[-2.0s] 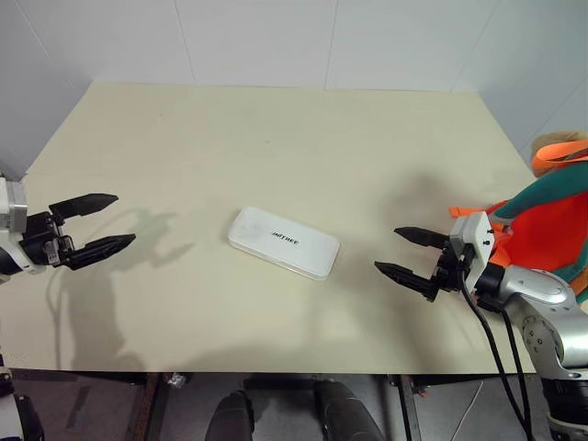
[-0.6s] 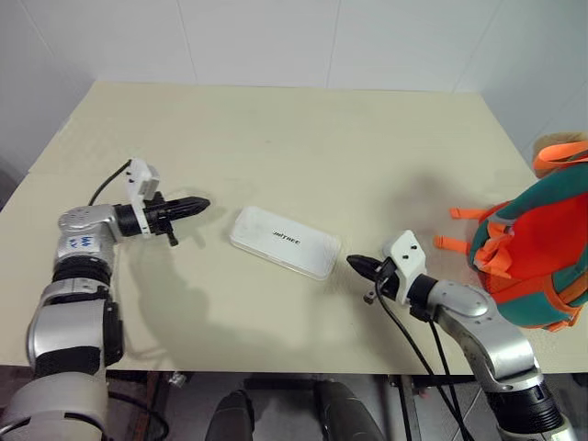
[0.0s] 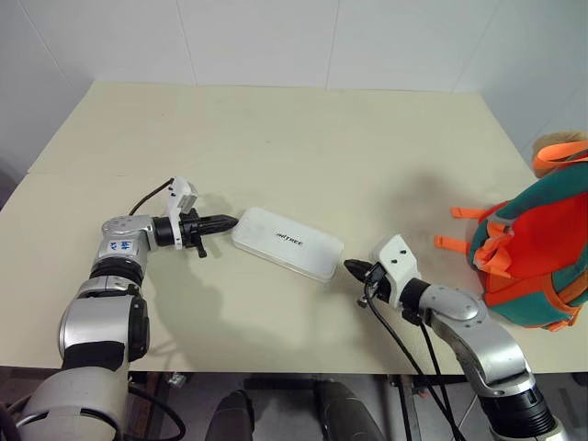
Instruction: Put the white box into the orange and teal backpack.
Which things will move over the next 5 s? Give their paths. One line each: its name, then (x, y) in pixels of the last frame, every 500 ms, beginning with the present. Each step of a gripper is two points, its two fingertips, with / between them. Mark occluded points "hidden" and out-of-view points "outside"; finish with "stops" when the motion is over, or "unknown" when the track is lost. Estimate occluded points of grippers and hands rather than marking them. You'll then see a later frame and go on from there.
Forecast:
white box: (288, 244) (286, 253) (290, 267) (296, 277) (296, 278) (295, 277) (294, 276) (297, 276) stops
left gripper: (238, 220)/(236, 220) (233, 238)/(231, 237) (232, 265)/(230, 264) (236, 281)/(234, 280) (228, 266)/(223, 262) (217, 246)/(208, 239) (217, 235)/(203, 226) (232, 245)/(223, 246) (247, 255)/(243, 266) (253, 258)/(247, 266) (258, 260)/(250, 267)
right gripper: (344, 263)/(345, 262) (340, 270)/(341, 269) (348, 275)/(349, 274) (355, 278)/(356, 277) (363, 281)/(367, 272) (371, 283)/(381, 263) (374, 286)/(391, 251) (368, 281)/(386, 246) (363, 276)/(381, 242) (362, 277)/(381, 242) (358, 278)/(374, 243)

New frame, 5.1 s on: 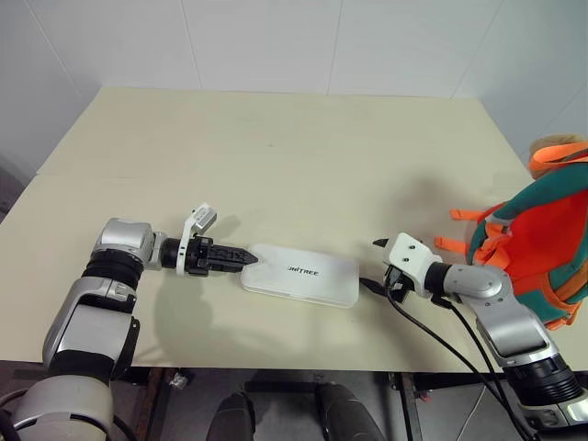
white box: (300, 276) (298, 259) (299, 239) (301, 214) (301, 207) (291, 201) (274, 196) (257, 189) (240, 178) (222, 171) (220, 182)
orange and teal backpack: (546, 245) (547, 247) (549, 249) (553, 253) (553, 253) (546, 244) (535, 230) (509, 214) (431, 200) (379, 228) (381, 225)
plush hamster keychain: (560, 154) (563, 156) (566, 158) (571, 161) (571, 161) (552, 157) (522, 150) (472, 144) (349, 160) (286, 237) (294, 238)
left gripper: (259, 260)/(250, 267) (260, 249)/(251, 258) (260, 235)/(251, 244) (260, 217)/(251, 229) (262, 214)/(253, 228) (254, 209)/(246, 225) (240, 204)/(232, 220) (226, 198)/(219, 214) (209, 186)/(203, 202) (188, 180)/(183, 196) (177, 191)/(172, 195)
right gripper: (357, 278)/(372, 243) (358, 269)/(377, 235) (361, 256)/(387, 224) (392, 234)/(429, 211) (463, 224)/(510, 220) (475, 202)/(514, 205) (461, 178)/(486, 182) (428, 162)/(442, 166) (340, 198)/(351, 195) (343, 300)/(347, 288) (348, 293)/(352, 281)

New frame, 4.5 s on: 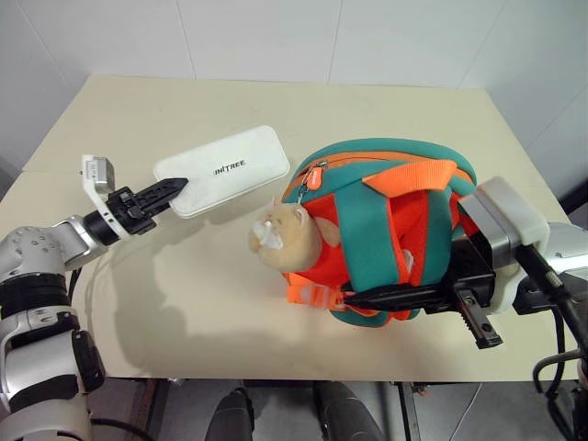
white box: (222, 171) (220, 182) (219, 194) hidden hidden hidden hidden hidden hidden hidden hidden
orange and teal backpack: (379, 228) (381, 225) (382, 221) (383, 217) (384, 216) (384, 218) (381, 217) (382, 215) (384, 212) (382, 212) (378, 214)
plush hamster keychain: (286, 237) (294, 238) (303, 238) (298, 229) (292, 226) (296, 226) (311, 219) (311, 218) (311, 215) (289, 208) (252, 205)
left gripper: (188, 180)/(183, 196) (177, 191)/(172, 195) (166, 202)/(161, 194) (227, 199)/(219, 193) (289, 195)/(280, 193) (314, 195)/(307, 187) (267, 221)/(274, 185) (281, 226)/(281, 196) (296, 221)/(290, 200) (280, 209)/(272, 196) (245, 205)/(240, 193)
right gripper: (343, 300)/(347, 288) (348, 293)/(352, 281) (353, 285)/(356, 275) (344, 280)/(348, 271) (335, 278)/(339, 269) (330, 276)/(334, 267) (328, 275)/(333, 266) (329, 266)/(335, 259) (331, 256)/(337, 250) (338, 250)/(343, 244) (346, 250)/(351, 244)

